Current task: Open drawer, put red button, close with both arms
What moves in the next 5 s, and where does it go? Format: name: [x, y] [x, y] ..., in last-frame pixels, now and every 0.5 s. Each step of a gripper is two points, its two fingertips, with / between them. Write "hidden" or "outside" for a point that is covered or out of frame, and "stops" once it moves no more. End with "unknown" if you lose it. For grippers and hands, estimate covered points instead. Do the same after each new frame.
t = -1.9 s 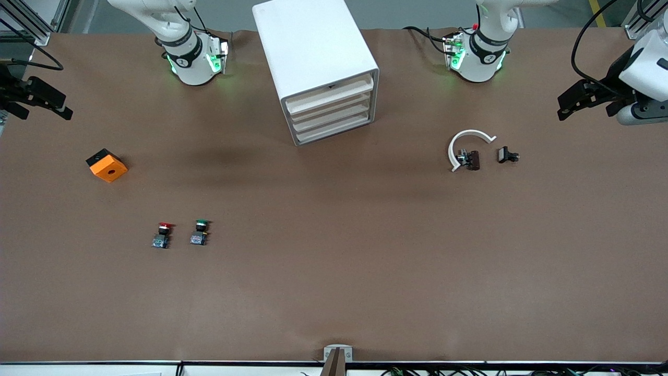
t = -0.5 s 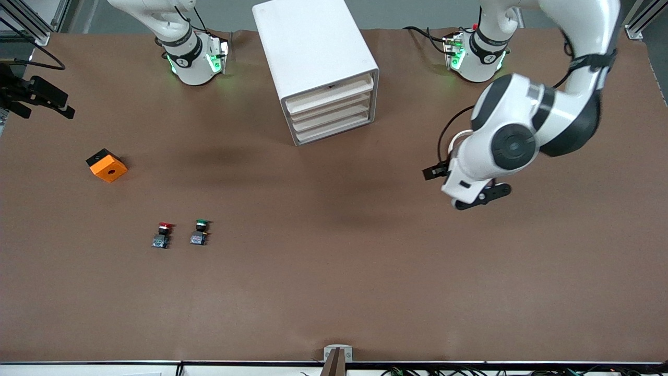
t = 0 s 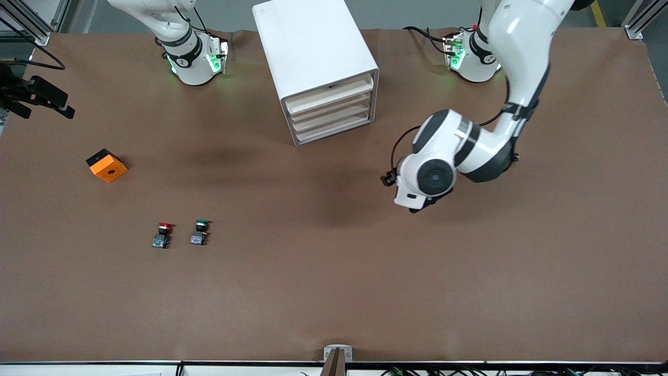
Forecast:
white drawer: [320, 73] [320, 73] [320, 73] [320, 73] [320, 73] [320, 73] [320, 73] [324, 82] [328, 94] [332, 106] [336, 116]
robot's left gripper: [391, 174]/[417, 158] [367, 163]/[383, 140] [355, 148]/[364, 123] [347, 131]/[351, 107] [344, 118]/[346, 101] [341, 113]/[342, 99] [338, 108]/[339, 97] [339, 104]/[339, 102] [348, 125]/[348, 122] [354, 137]/[354, 135] [356, 147]/[356, 141]
robot's right gripper: [31, 115]/[72, 115] [30, 115]/[71, 115] [30, 115]/[71, 115] [30, 115]/[71, 115] [29, 115]/[69, 115] [46, 135]/[84, 136] [67, 187]/[102, 188] [111, 227]/[141, 230] [133, 241]/[161, 244] [141, 241]/[167, 244] [145, 238]/[170, 242]

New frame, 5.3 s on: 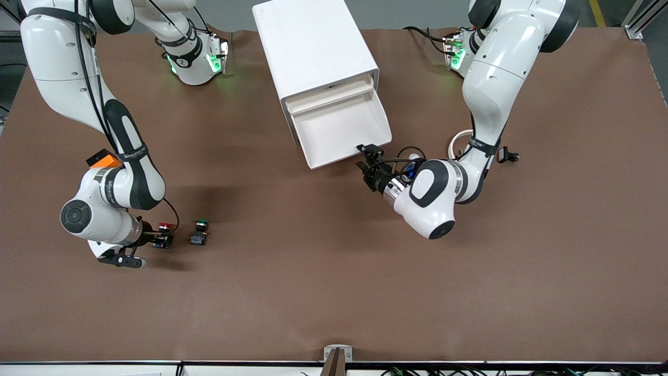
red push button: [163, 235] [167, 235] [199, 205] [276, 155] [325, 126] [343, 123] [355, 122] [356, 124] [356, 124] [355, 124] hidden
white drawer: [337, 119] [337, 119] [337, 119] [337, 119] [337, 119] [337, 119] [337, 119] [337, 119] [337, 119] [334, 110] [324, 85]
robot's left gripper: [358, 161]/[358, 147] [381, 193]/[382, 167] [415, 215]/[418, 182] [456, 218]/[474, 187] [467, 200]/[501, 185] [439, 194]/[472, 187] [405, 181]/[436, 176] [383, 175]/[412, 169] [375, 176]/[404, 170] [353, 169]/[380, 161] [334, 149]/[359, 140]
robot's right gripper: [153, 239]/[169, 241] [159, 239]/[170, 241] [181, 210]/[193, 215] [272, 154]/[284, 162] [316, 126]/[327, 135] [333, 126]/[343, 134] [344, 125]/[353, 133] [345, 122]/[360, 134] [323, 124]/[352, 136] [255, 158]/[290, 165] [167, 190]/[205, 191]

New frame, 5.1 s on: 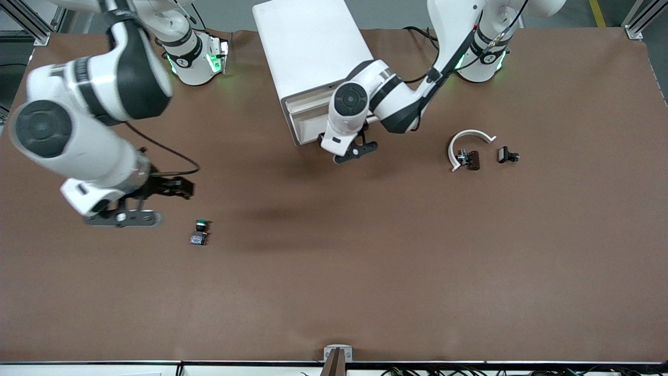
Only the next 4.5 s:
robot's left gripper: [329, 143]/[354, 133] [316, 124]/[340, 113] [321, 125]/[345, 112] [369, 186]/[391, 166] [449, 209]/[473, 185] [521, 186]/[555, 165] [571, 147]/[614, 140] [567, 119]/[612, 115] stops
robot's right gripper: [148, 195]/[187, 195] [77, 199]/[117, 198] [58, 197]/[100, 197] [47, 184]/[90, 185] [46, 173]/[87, 175] [35, 166]/[78, 169] [29, 144]/[68, 148] [38, 125]/[78, 127] stops

